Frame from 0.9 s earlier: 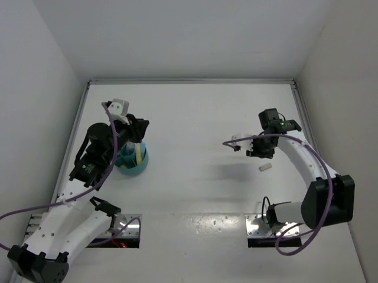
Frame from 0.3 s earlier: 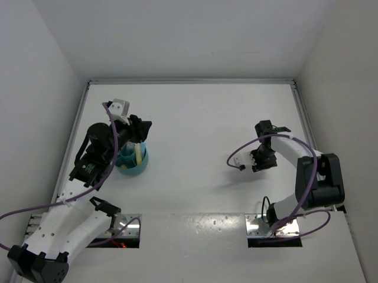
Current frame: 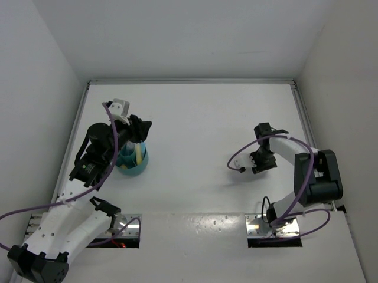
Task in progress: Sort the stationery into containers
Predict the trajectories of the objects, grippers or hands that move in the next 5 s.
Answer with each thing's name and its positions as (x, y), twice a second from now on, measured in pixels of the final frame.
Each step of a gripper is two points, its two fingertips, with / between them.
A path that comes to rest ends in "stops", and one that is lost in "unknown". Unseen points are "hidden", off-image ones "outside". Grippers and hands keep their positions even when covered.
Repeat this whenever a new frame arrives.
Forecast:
white eraser: hidden hidden hidden (157, 131) (132, 145) (122, 156) (123, 160) (124, 160) hidden hidden (124, 167)
robot's left gripper: (141, 119)/(150, 121) (141, 119)/(150, 121) (139, 118)/(149, 120) (112, 115)/(123, 114) (105, 116)/(116, 114) (102, 116)/(113, 114) (101, 117)/(112, 115) (101, 117)/(112, 115) (101, 118)/(112, 116) (103, 118)/(108, 117) (98, 116)/(118, 112)
robot's right gripper: (267, 169)/(264, 163) (268, 172)/(264, 165) (262, 164)/(261, 162) (190, 120)/(190, 117) (132, 149)/(132, 147) (122, 158)/(123, 156) (124, 162)/(125, 160) (125, 161)/(126, 159) (124, 164)/(126, 159) (123, 171)/(124, 169) (141, 136)/(141, 136)

